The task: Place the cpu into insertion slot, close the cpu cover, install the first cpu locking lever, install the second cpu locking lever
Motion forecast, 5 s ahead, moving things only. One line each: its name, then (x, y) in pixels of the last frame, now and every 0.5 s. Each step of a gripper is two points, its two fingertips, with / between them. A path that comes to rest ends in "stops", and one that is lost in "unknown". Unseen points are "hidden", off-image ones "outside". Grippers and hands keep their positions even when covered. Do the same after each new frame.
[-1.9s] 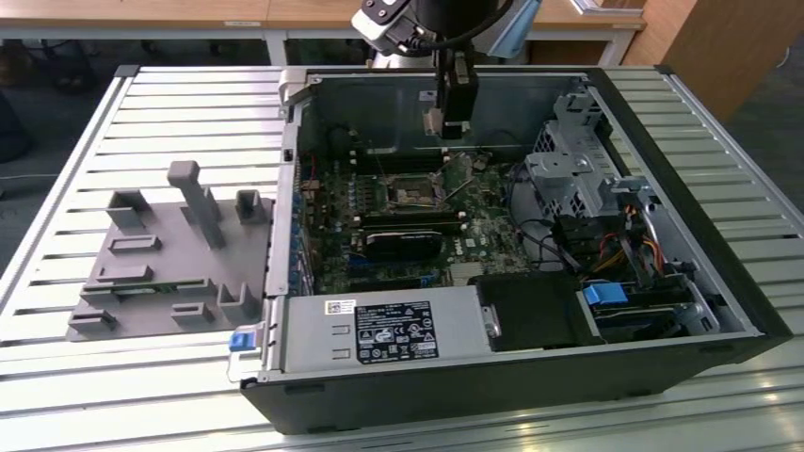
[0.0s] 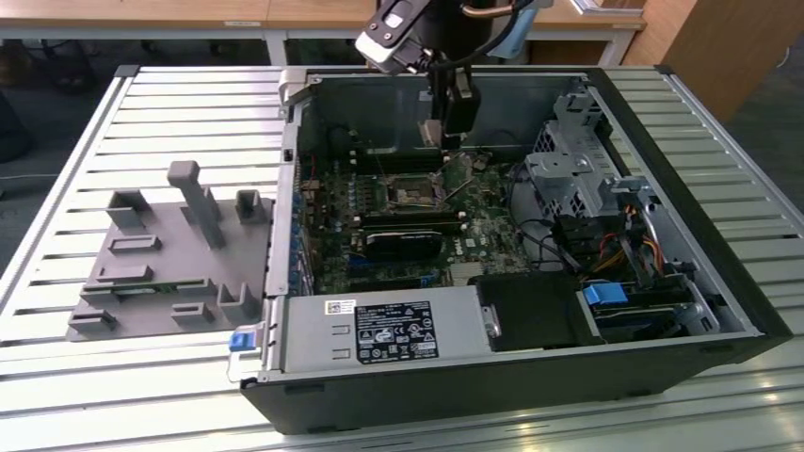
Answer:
silver CPU chip: (438, 132) (437, 136) (435, 137) (433, 138) (432, 139) (431, 141) (430, 142) (429, 144) (429, 147) (427, 151) (426, 154)
gripper: (450, 176)/(441, 149) (449, 178)/(440, 152) (447, 180)/(438, 153) (445, 179)/(437, 153) (443, 180)/(435, 154) (441, 181)/(433, 155) (440, 183)/(432, 157) (440, 184)/(432, 158) (439, 187)/(431, 161) (438, 189)/(430, 164) (437, 193)/(429, 168)

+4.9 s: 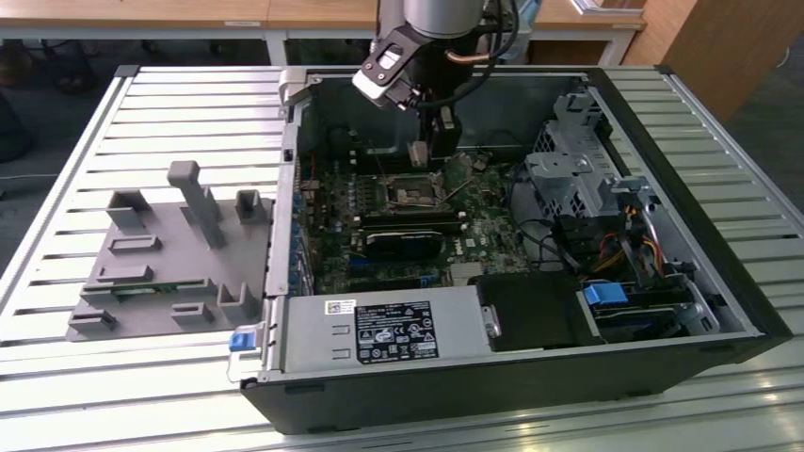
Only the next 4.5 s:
silver CPU chip: (426, 154) (424, 157) (422, 160) (422, 161) (421, 161) (421, 162) (420, 163) (420, 166) stops
gripper: (437, 193)/(430, 167) (434, 196)/(427, 171) (432, 199)/(425, 174) (432, 201)/(425, 176) (432, 202)/(425, 177) (432, 202)/(425, 177) (432, 202)/(425, 177) (431, 205)/(424, 181) stops

